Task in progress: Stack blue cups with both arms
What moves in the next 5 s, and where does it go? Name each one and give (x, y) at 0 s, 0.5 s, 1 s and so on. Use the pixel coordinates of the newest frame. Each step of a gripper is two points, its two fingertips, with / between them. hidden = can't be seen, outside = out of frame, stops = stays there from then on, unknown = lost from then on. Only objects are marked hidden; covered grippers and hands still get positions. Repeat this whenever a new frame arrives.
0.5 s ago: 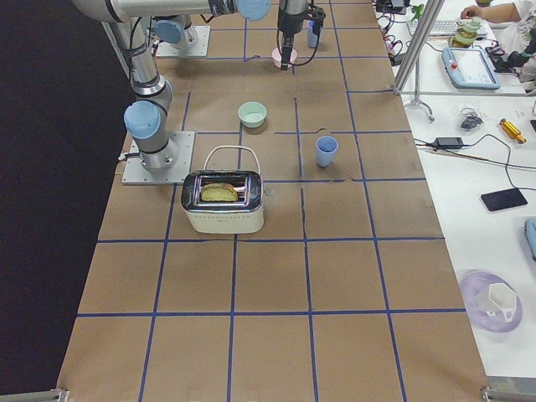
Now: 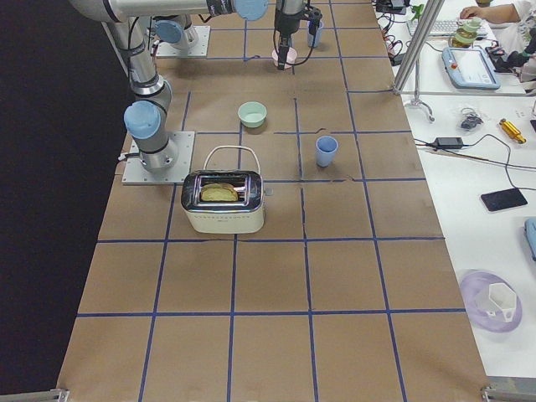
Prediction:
blue cup: (326, 152) (326, 152) (326, 152) (326, 152) (326, 152) (326, 152) (325, 144) (322, 130) (320, 115) (318, 107) (321, 93)
blue cup: (314, 34) hidden hidden hidden hidden hidden (317, 35) hidden hidden hidden (327, 79)
right gripper: (281, 70)/(283, 66) (299, 90)/(302, 85) (318, 109)/(321, 104) (335, 127)/(339, 122) (332, 143)/(336, 137) (327, 159)/(331, 152) (325, 158)/(328, 152) (324, 140)/(327, 135) (323, 122)/(325, 118) (321, 113)/(324, 110) (324, 98)/(326, 95)

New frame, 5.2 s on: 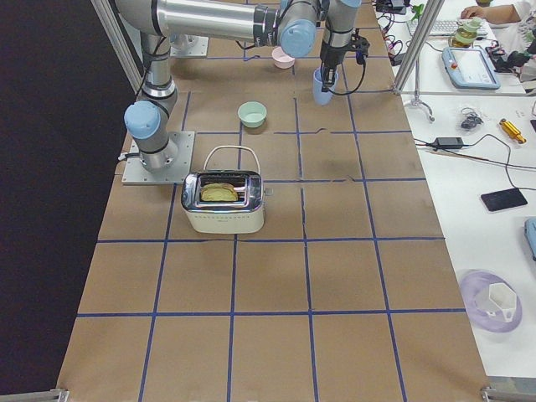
blue cup: (322, 87) (325, 71) (328, 55) (330, 47) (330, 56) (329, 64) (329, 69) stops
right gripper: (325, 91)/(327, 88) (326, 75)/(327, 72) (326, 58)/(328, 56) (327, 50)/(328, 47) (327, 57)/(329, 54) (327, 64)/(329, 60) (320, 70)/(323, 67) (306, 77)/(309, 73) (293, 84)/(295, 79) (289, 82)/(291, 77) (289, 76)/(291, 72)

